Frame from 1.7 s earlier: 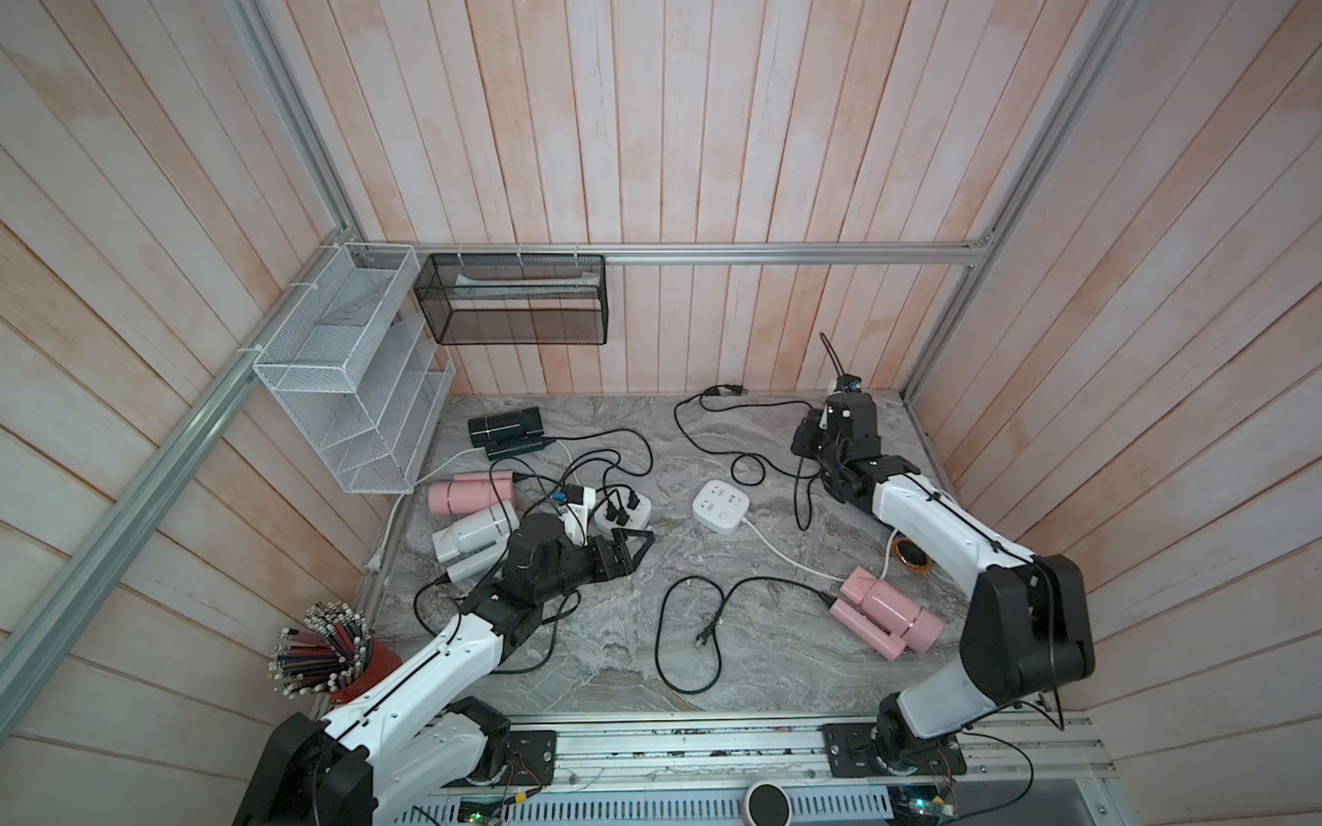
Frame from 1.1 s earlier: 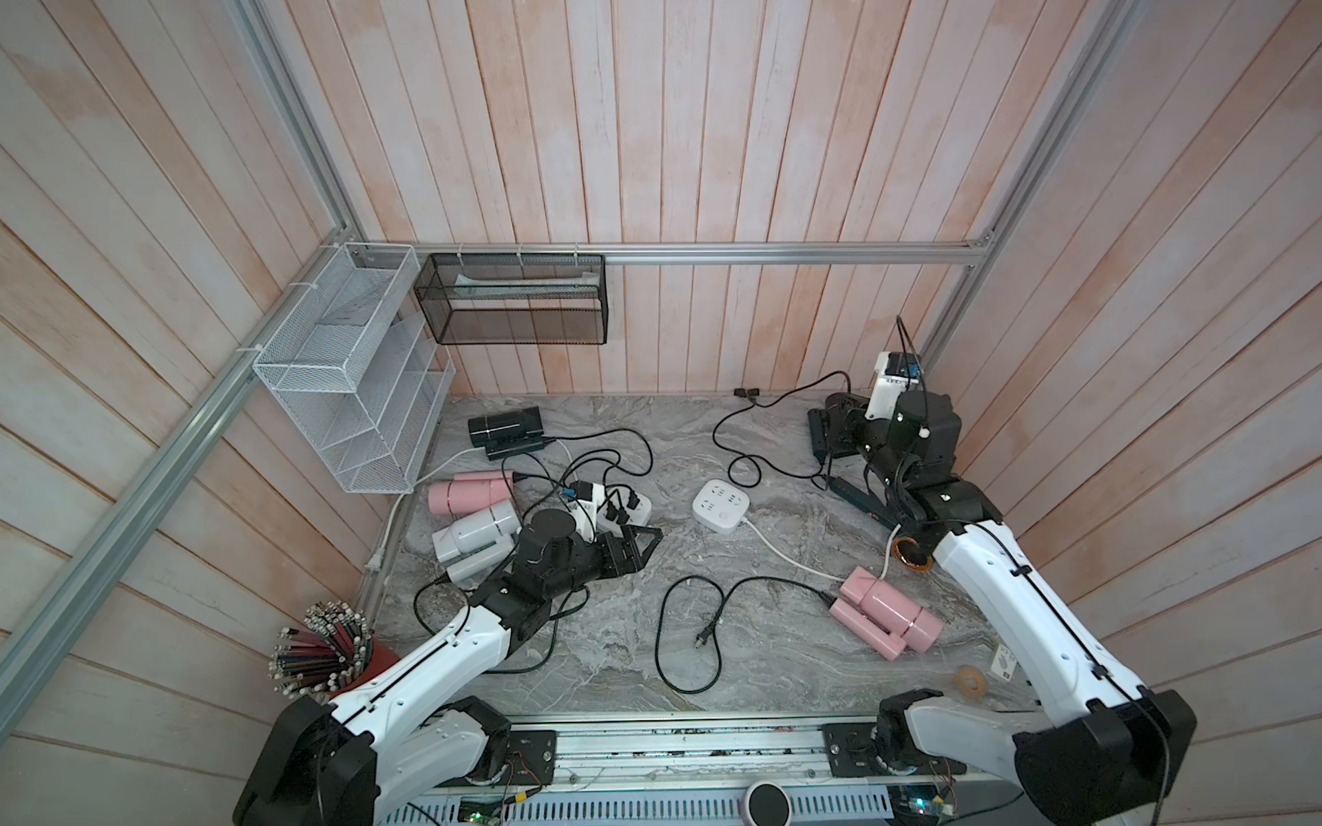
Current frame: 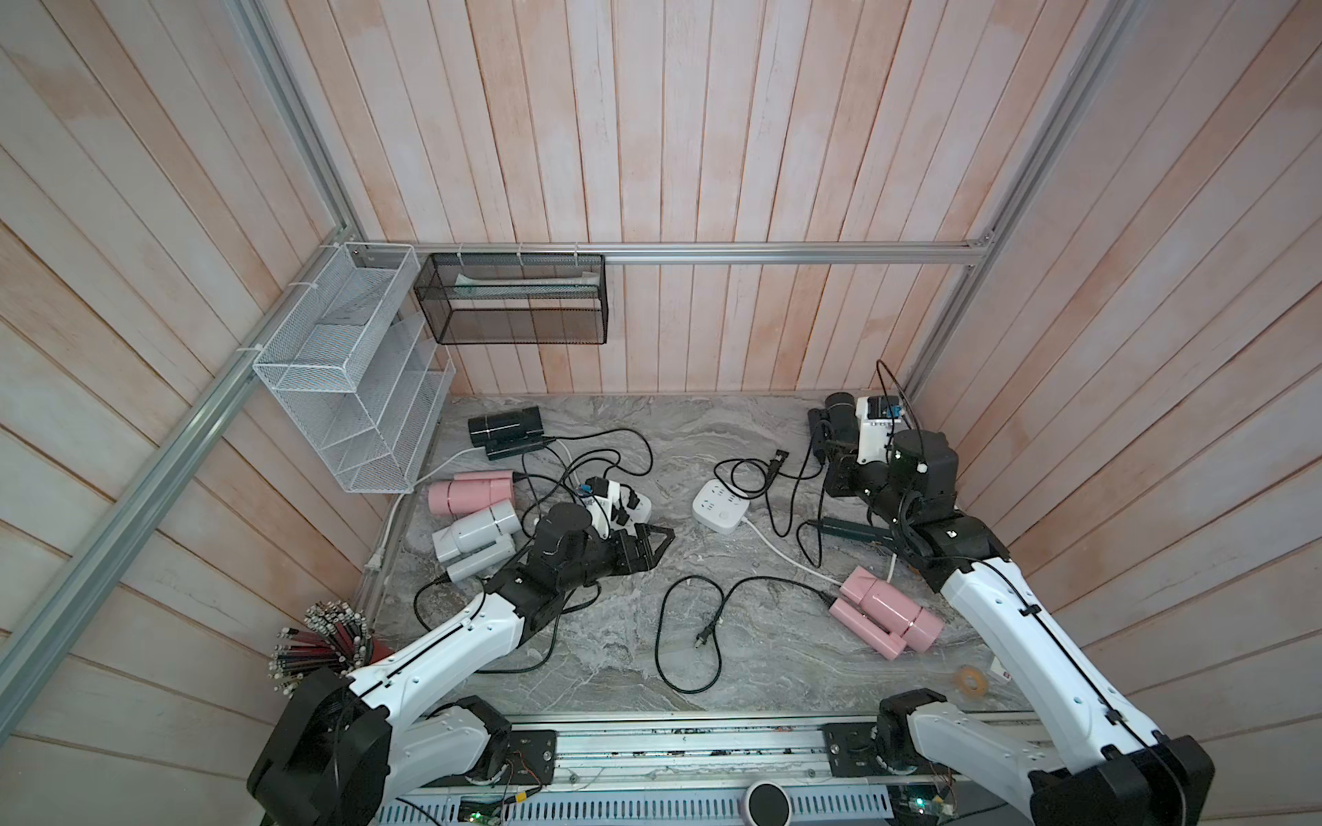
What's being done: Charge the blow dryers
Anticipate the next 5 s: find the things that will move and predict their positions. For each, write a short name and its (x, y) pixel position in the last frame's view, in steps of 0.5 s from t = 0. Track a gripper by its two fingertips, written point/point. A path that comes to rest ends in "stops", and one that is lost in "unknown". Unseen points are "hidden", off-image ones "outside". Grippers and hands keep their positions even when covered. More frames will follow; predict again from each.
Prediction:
black power cord: (810, 502) (816, 470) (839, 434) (860, 432) (849, 474) (819, 539) (830, 552) (849, 537) stops
robot's right gripper: (826, 445)/(829, 445) (830, 423)/(833, 423) (874, 390)/(877, 390) (891, 374)/(894, 374) (875, 391)/(879, 391) (841, 462)/(844, 462) (875, 478)/(878, 479) (896, 439)/(898, 440) (890, 438)/(898, 442) (879, 443)/(895, 451) (800, 466)/(812, 472)

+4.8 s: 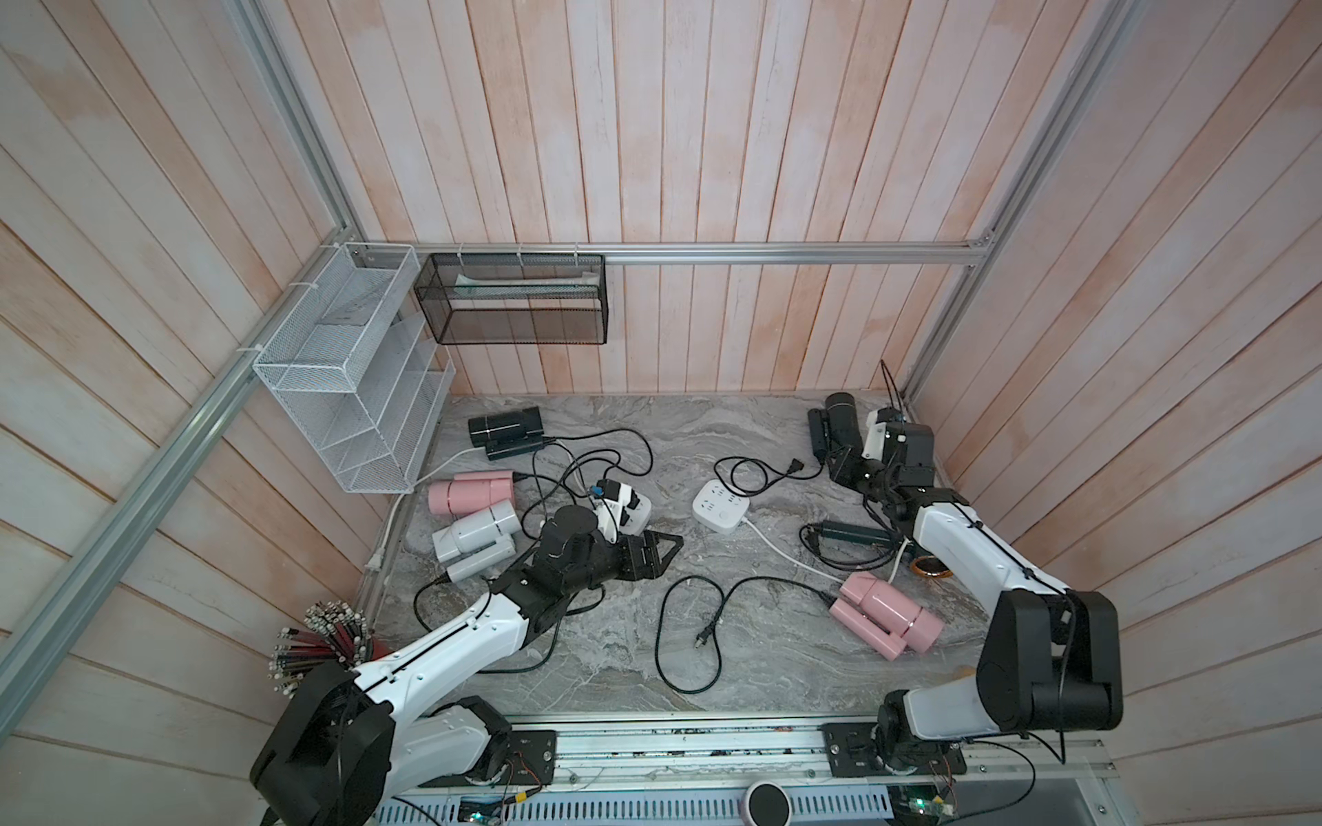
black power plug: (793, 467) (793, 467) (793, 457) (792, 444) (791, 432) (733, 450) (680, 487) (680, 497) stops
robot's left gripper: (645, 541)/(682, 542) (636, 542)/(670, 542) (636, 542)/(671, 543) (638, 546)/(671, 545) (638, 541)/(672, 539) (642, 498)/(671, 498) (663, 502)/(682, 504) (660, 505)/(687, 522) (658, 503)/(687, 528) (662, 491)/(691, 518) (674, 498)/(692, 517)
robot's right gripper: (827, 456)/(841, 462) (780, 474)/(790, 482) (765, 481)/(777, 491) (764, 480)/(769, 485) (778, 460)/(780, 461) (743, 490)/(745, 489) (708, 526)/(709, 524) (704, 535)/(705, 534) stops

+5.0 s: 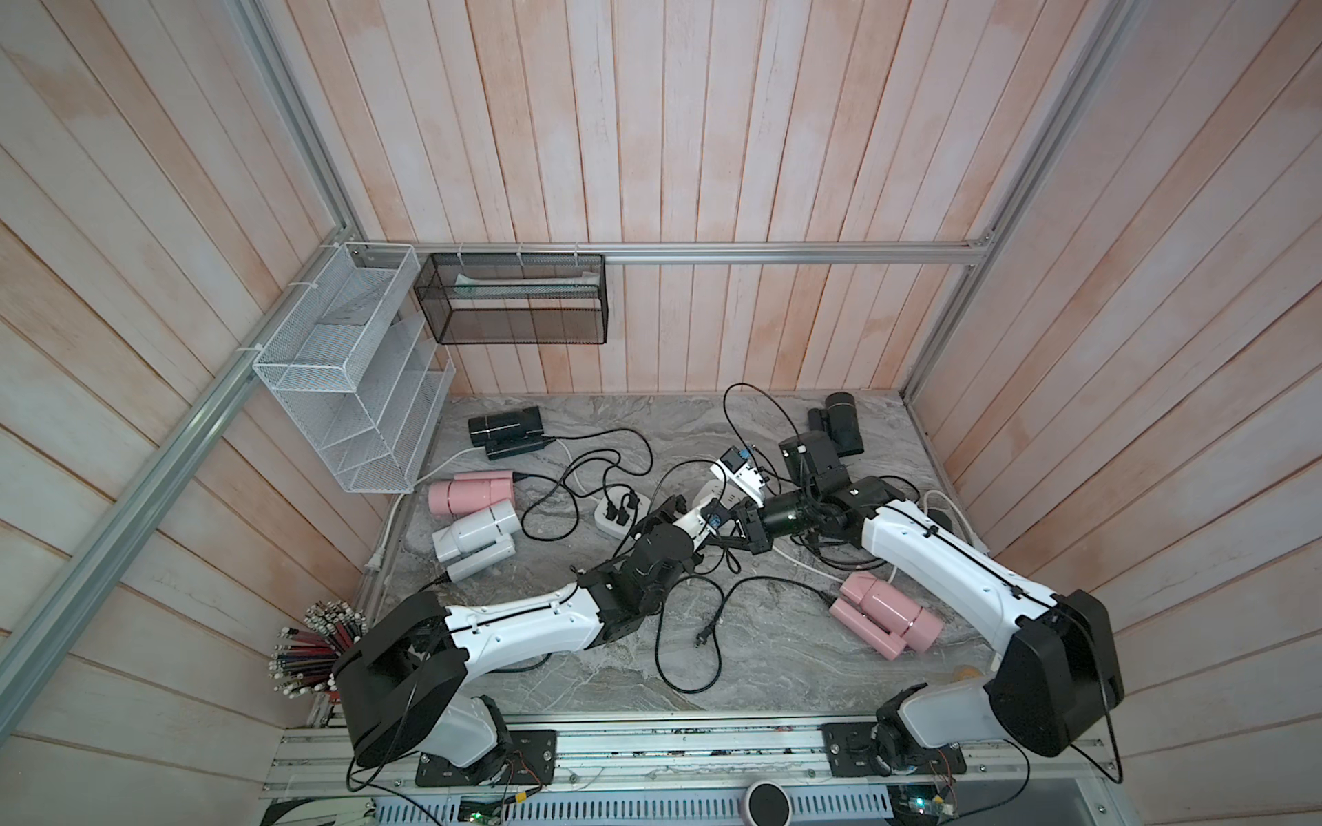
black power plug: (680, 506) (680, 508) (680, 510) (682, 516) (692, 494) (686, 487) (699, 471) (708, 464) (715, 463) (716, 466) (719, 477)
robot's left gripper: (674, 498)/(692, 517) (683, 508)/(689, 514) (678, 519)/(684, 525) (686, 520)/(692, 526) (702, 495)/(708, 501) (690, 486)/(696, 490) (706, 474)/(711, 478) (713, 465)/(718, 468) (717, 466)/(723, 469) (719, 465)/(725, 467) (723, 477)/(728, 479)
robot's right gripper: (701, 540)/(702, 539) (701, 543)/(702, 542) (702, 541)/(704, 538) (711, 530)/(724, 521) (733, 507)/(758, 502) (773, 464)/(799, 465) (775, 414)/(799, 417) (764, 415)/(790, 418) (755, 464)/(794, 469) (765, 471)/(806, 474) (764, 479)/(806, 483)

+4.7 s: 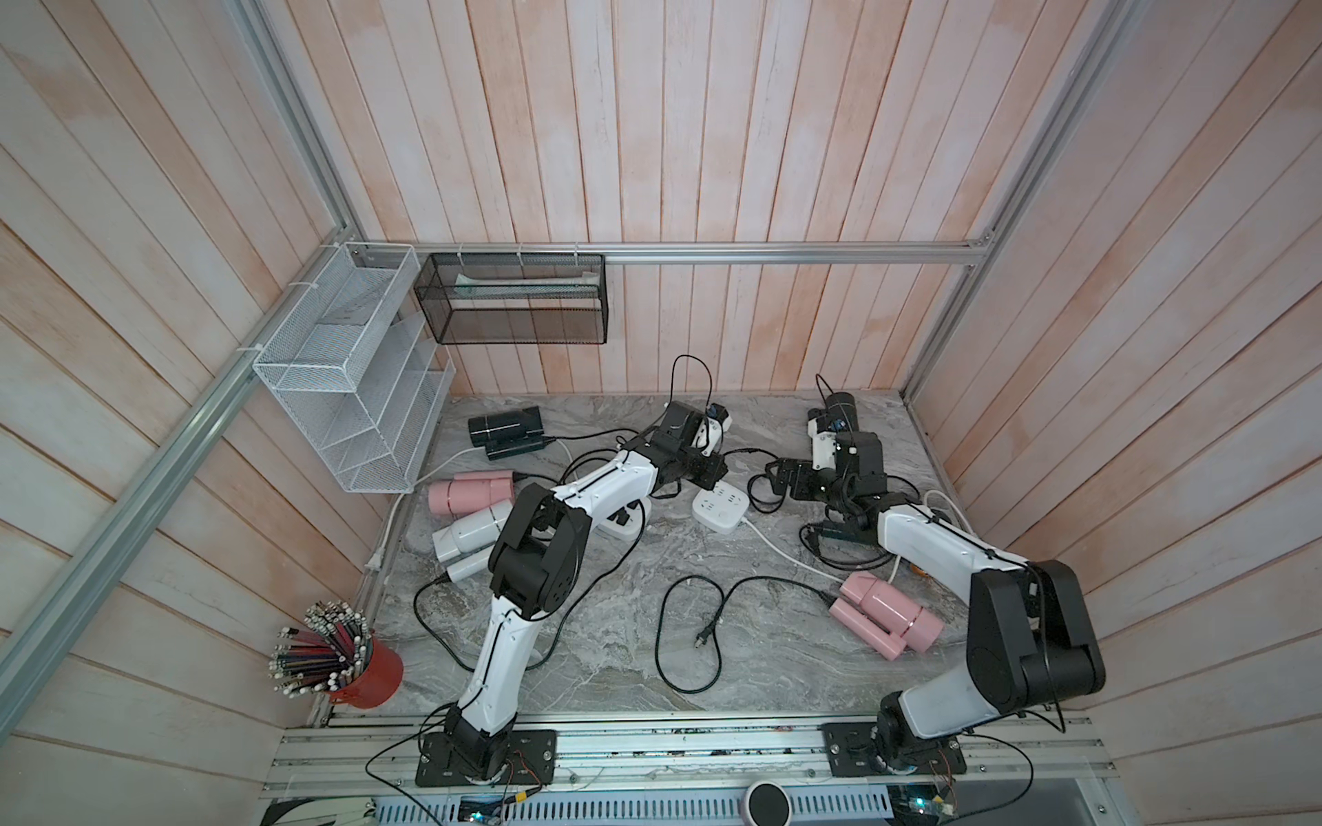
black power plug: (717, 467) (721, 483) (721, 484) (717, 486) (706, 489) stops
robot's left gripper: (720, 466)/(726, 469) (723, 480)/(728, 483) (719, 482)/(725, 484) (712, 484)/(718, 487) (703, 487)/(709, 489) stops
robot's right gripper: (766, 468)/(807, 471) (763, 485)/(804, 489) (762, 486)/(804, 489) (758, 492)/(800, 495) (751, 493)/(790, 495) (758, 496)/(799, 500) (759, 504)/(800, 509) (760, 507)/(800, 512) (760, 505)/(801, 510) (761, 505)/(800, 510) (771, 494)/(794, 498)

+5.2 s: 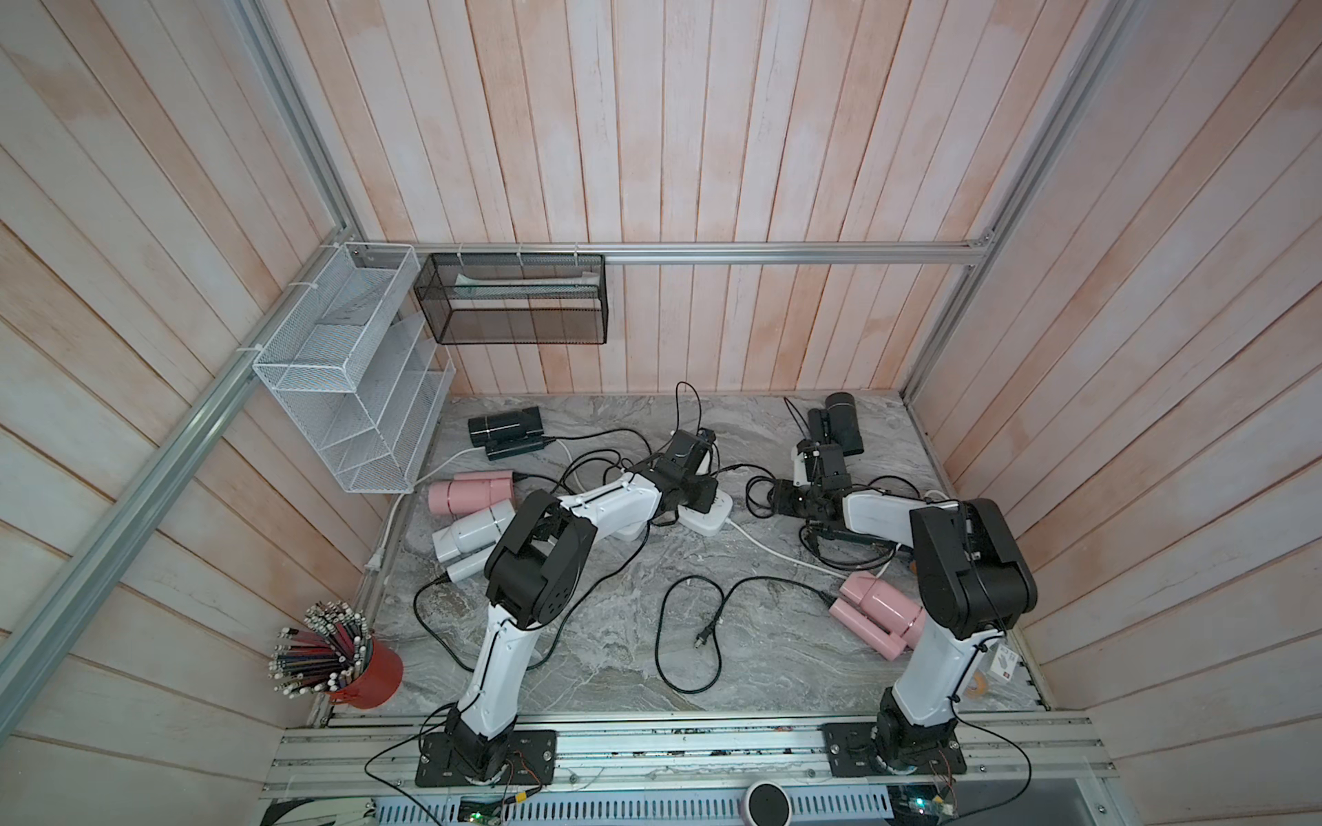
robot's left gripper: (701, 489)/(707, 492) (699, 492)/(705, 494) (700, 492)/(706, 494) (699, 492)/(706, 494) (694, 497)/(708, 501) (682, 497)/(704, 501) (667, 524)/(695, 526) (660, 530)/(697, 535) stops
robot's right gripper: (767, 496)/(788, 500) (763, 476)/(775, 478) (741, 455)/(754, 457) (750, 466)/(773, 469) (774, 496)/(799, 498) (798, 510)/(825, 514) (816, 534)/(836, 540) (804, 553)/(831, 558) (801, 544)/(827, 547) (807, 547)/(828, 549) (805, 536)/(812, 537)

